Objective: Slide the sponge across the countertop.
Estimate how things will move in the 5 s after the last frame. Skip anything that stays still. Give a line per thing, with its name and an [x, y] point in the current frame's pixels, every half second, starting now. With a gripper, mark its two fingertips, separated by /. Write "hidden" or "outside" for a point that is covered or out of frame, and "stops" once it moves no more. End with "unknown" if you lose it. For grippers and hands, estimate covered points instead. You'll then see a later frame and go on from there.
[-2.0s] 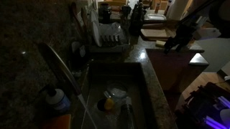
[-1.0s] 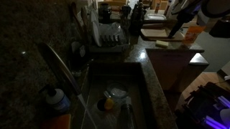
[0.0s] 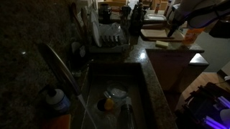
gripper: [172, 28]/[168, 36] [170, 30]/[164, 37] [167, 38]/[163, 44] [167, 41]/[165, 46] [166, 40]/[164, 45] [166, 39]/[164, 45] [165, 40]/[162, 45] [165, 43]/[163, 45] [164, 43]/[164, 44] [165, 43]/[165, 43] [159, 44]/[159, 44]

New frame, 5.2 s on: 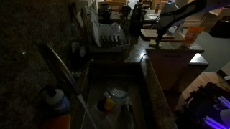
yellow sponge: [155, 44] [151, 44] [157, 43] [167, 43] [162, 44] [156, 45] [149, 45] [150, 44] [160, 45] [169, 45] [166, 45]
gripper: [157, 45]/[157, 45] [152, 45]/[152, 45] [158, 44]/[158, 44] [169, 44]/[169, 44] [169, 45]/[169, 45] [157, 45]/[157, 46] [150, 45]/[150, 45] [152, 46]/[152, 46] [163, 45]/[162, 45] [171, 46]/[171, 46] [168, 46]/[168, 46]

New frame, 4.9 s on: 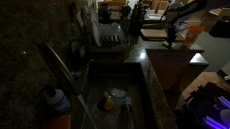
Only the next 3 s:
yellow sponge: [169, 45] [156, 45] [148, 45] [157, 44] [162, 44] stops
gripper: [170, 46]/[170, 46] [158, 46]/[158, 46] [149, 45]/[149, 46] [158, 45]/[158, 45] [164, 44]/[162, 45] [164, 43]/[160, 45] [164, 34]/[157, 36]

